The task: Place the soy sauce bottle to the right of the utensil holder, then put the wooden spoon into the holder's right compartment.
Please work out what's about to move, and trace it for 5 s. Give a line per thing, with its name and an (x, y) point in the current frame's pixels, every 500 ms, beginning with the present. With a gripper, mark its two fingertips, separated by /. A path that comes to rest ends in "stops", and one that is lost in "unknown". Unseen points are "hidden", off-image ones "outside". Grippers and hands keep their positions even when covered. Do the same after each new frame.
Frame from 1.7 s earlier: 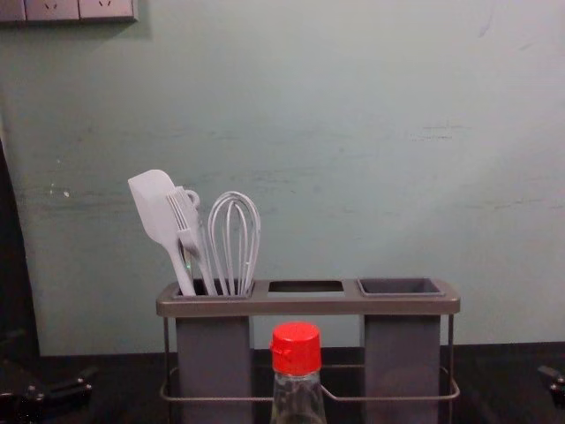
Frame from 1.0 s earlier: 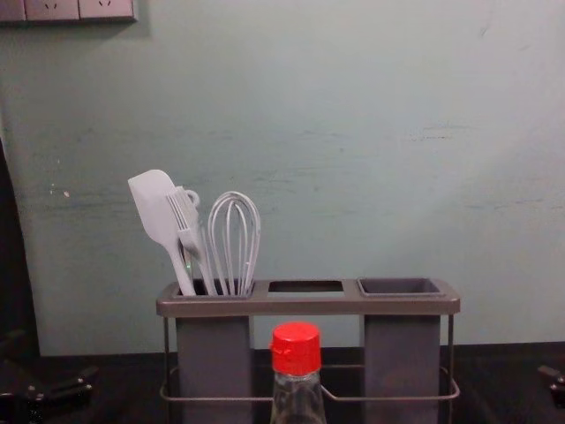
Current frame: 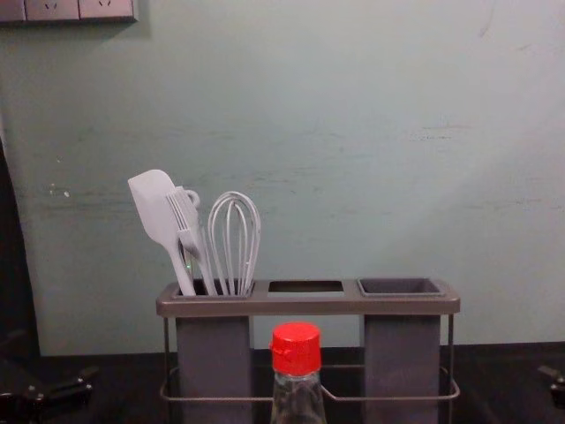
robot's right gripper: (546, 377)/outside (546, 377)/outside (545, 358)/outside (560, 332)/outside (561, 372)/outside (473, 386)/(508, 326) (346, 402)/(386, 344) (277, 400)/(322, 341) (245, 386)/(293, 330) (239, 384)/(288, 330) (241, 382)/(291, 328)

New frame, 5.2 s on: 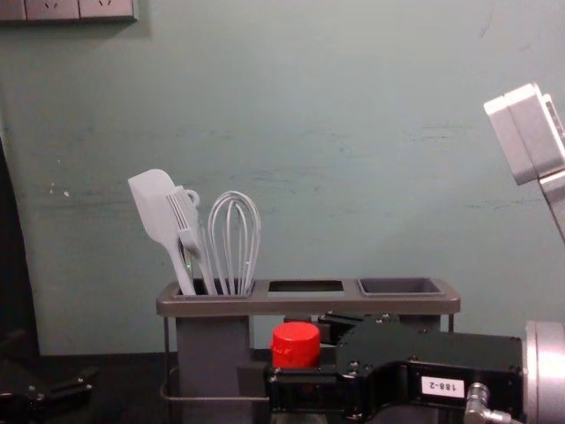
soy sauce bottle with red cap: (297, 389) (298, 388) (330, 375) (381, 364) (509, 364) (556, 359) (540, 350) (518, 349) (506, 350) (508, 353) (509, 355)
robot's right gripper: (242, 380)/(288, 330) (254, 366)/(277, 341) (256, 358)/(276, 337) (333, 308)/(352, 287) (501, 310)/(518, 290) (551, 291)/outside (510, 280)/(528, 269) (479, 278)/(498, 269) (472, 279)/(491, 270) (474, 284)/(493, 275) (475, 293)/(494, 283)

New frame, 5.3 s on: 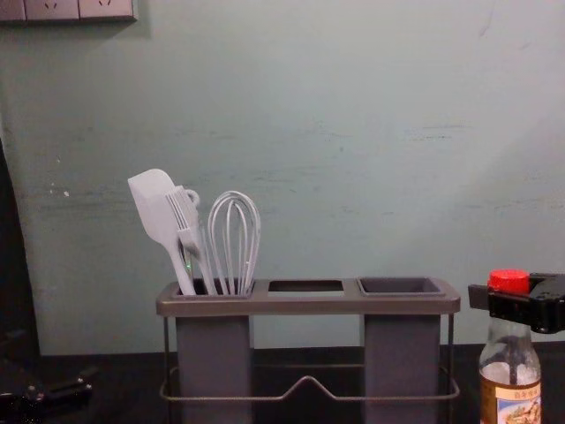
robot's right gripper: (475, 296)/(494, 286) (466, 298)/(500, 281) (460, 302)/(508, 278) (484, 274)/(537, 247) (492, 212)/(547, 178) (477, 160)/(529, 124) (401, 191)/(439, 158) (349, 374)/(408, 328) outside stops

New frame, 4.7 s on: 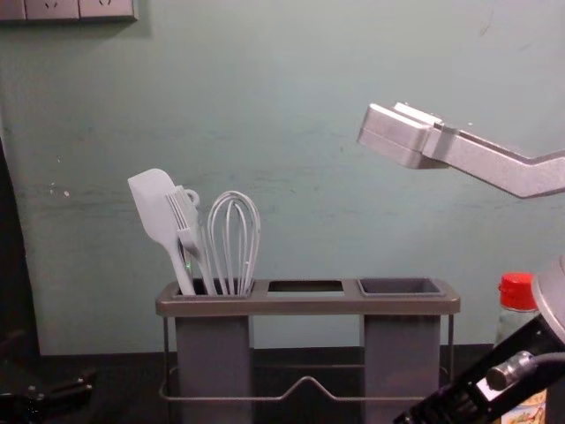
robot's right gripper: outside outside outside/(417, 414) outside outside outside outside outside outside outside outside

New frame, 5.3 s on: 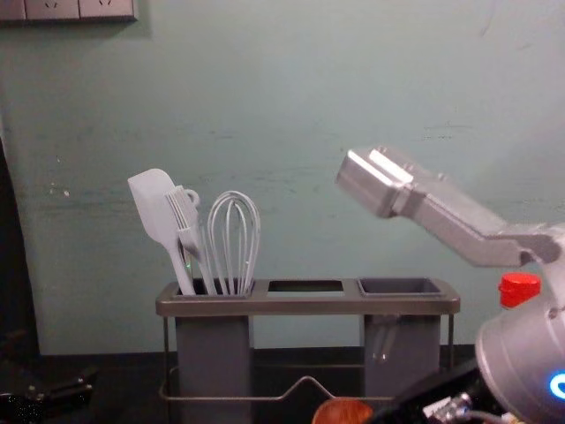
wooden spoon: (344, 417) (352, 393) (364, 348) (397, 265) (410, 190) (388, 153) (367, 151) (352, 167) (340, 179) (333, 192) (338, 208)
robot's right gripper: outside (299, 405)/(355, 360) (283, 330)/(339, 290) (303, 213)/(355, 184) (307, 109)/(354, 91) (303, 94)/(345, 77) (288, 103)/(328, 85) (283, 131)/(320, 114) (266, 136)/(304, 120) (265, 146)/(303, 129) (276, 177)/(313, 158)

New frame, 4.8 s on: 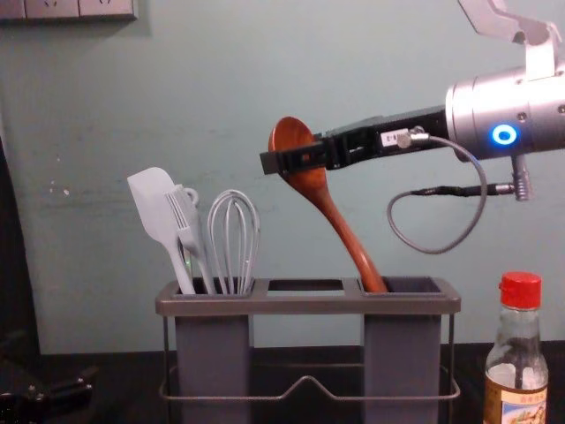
wooden spoon: (328, 207) (352, 211) (376, 215) (398, 220) (401, 239) (403, 266) (406, 283) (422, 306) stops
robot's right gripper: (267, 165)/(305, 147) (297, 183)/(335, 162) (336, 173)/(374, 150) (383, 169)/(422, 146) (381, 193)/(419, 168) (382, 221)/(420, 195) (380, 230)/(417, 203) (377, 231)/(422, 199) (394, 202)/(448, 164) (437, 167)/(511, 121) (492, 249)/outside

